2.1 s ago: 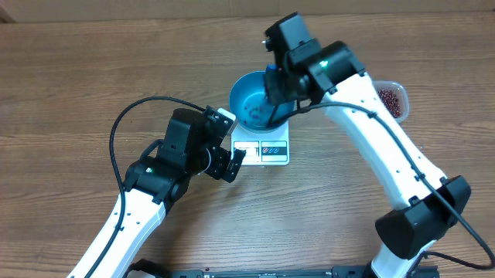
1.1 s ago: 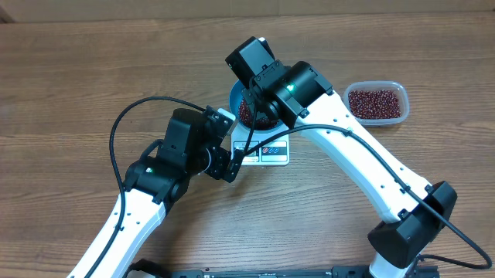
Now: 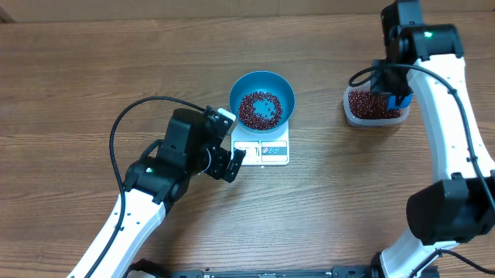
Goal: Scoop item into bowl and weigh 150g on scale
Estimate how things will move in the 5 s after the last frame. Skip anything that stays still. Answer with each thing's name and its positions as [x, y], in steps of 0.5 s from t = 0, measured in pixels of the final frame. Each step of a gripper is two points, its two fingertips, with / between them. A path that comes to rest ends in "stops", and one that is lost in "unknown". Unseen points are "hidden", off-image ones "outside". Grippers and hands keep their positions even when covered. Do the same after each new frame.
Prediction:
blue scoop: [397, 96] [388, 102] [379, 104] [369, 104] [368, 103] [372, 101] [378, 101] [380, 102] [334, 73] [288, 80] [275, 72]
robot's right gripper: [392, 91]/[392, 91] [383, 99]/[383, 99] [374, 103]/[374, 103] [361, 105]/[361, 105] [361, 104]/[361, 104] [376, 102]/[376, 102] [393, 102]/[393, 102] [396, 102]/[396, 102] [346, 76]/[346, 76] [295, 82]/[295, 82] [277, 83]/[277, 83]

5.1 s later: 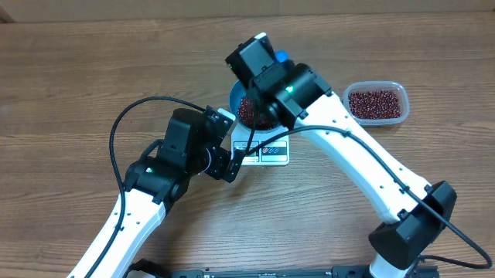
blue scoop: [272, 71] [271, 73] [318, 83] [365, 94] [388, 100] [374, 103] [374, 103] [380, 101] [381, 96] [367, 79] [299, 80]
robot's right gripper: [277, 82]/[277, 82] [275, 85]/[275, 85] [383, 73]/[383, 73] [403, 95]/[403, 95] [391, 99]/[391, 99] [370, 110]/[370, 110] [363, 110]/[363, 110] [384, 105]/[384, 105] [391, 104]/[391, 104] [378, 89]/[378, 89] [308, 88]/[308, 88]

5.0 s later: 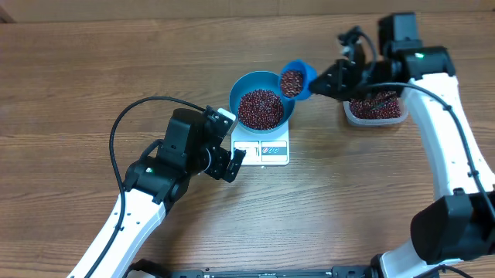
blue scoop: [299, 80] [279, 89] [277, 93] [276, 90] [275, 87] [273, 83] [273, 82] [272, 81] [268, 82] [265, 82] [270, 79]
robot's right gripper: [308, 88]/[308, 88] [282, 94]/[282, 94] [280, 91]/[280, 91] [280, 87]/[280, 87] [278, 85]/[278, 85] [276, 83]/[276, 83] [276, 82]/[276, 82] [277, 82]/[277, 82] [277, 80]/[277, 80] [269, 83]/[269, 83] [271, 82]/[271, 82]

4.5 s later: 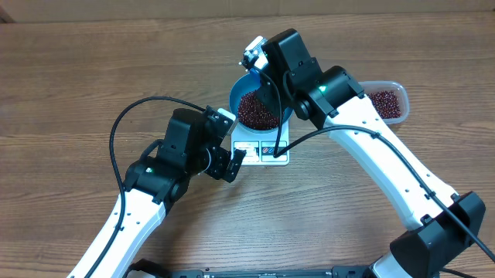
blue scoop: [265, 82] [270, 79] [350, 65] [377, 90] [384, 100] [375, 101] [377, 101] [362, 92] [330, 77] [296, 77] [286, 76]
robot's right gripper: [269, 83]/[269, 83] [271, 82]/[271, 82] [361, 66]/[361, 66] [389, 88]/[389, 88] [384, 94]/[384, 94] [372, 98]/[372, 98] [380, 97]/[380, 97] [389, 91]/[389, 91] [352, 73]/[352, 73] [297, 82]/[297, 82] [290, 80]/[290, 80]

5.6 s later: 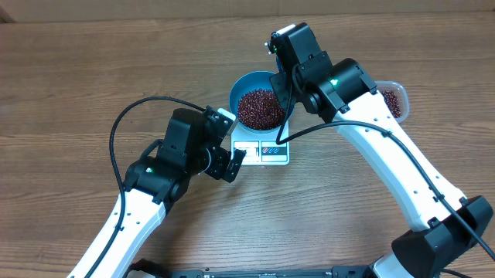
blue scoop: [287, 76] [286, 75] [325, 70] [384, 70] [378, 85] [372, 101] [375, 100] [375, 86] [338, 70] [279, 75] [278, 73]
robot's right gripper: [291, 79]/[291, 79] [291, 79]/[291, 79] [332, 66]/[332, 66] [405, 69]/[405, 69] [394, 92]/[394, 92] [373, 98]/[373, 98] [377, 98]/[377, 98] [389, 90]/[389, 90] [331, 72]/[331, 72] [285, 79]/[285, 79] [285, 78]/[285, 78]

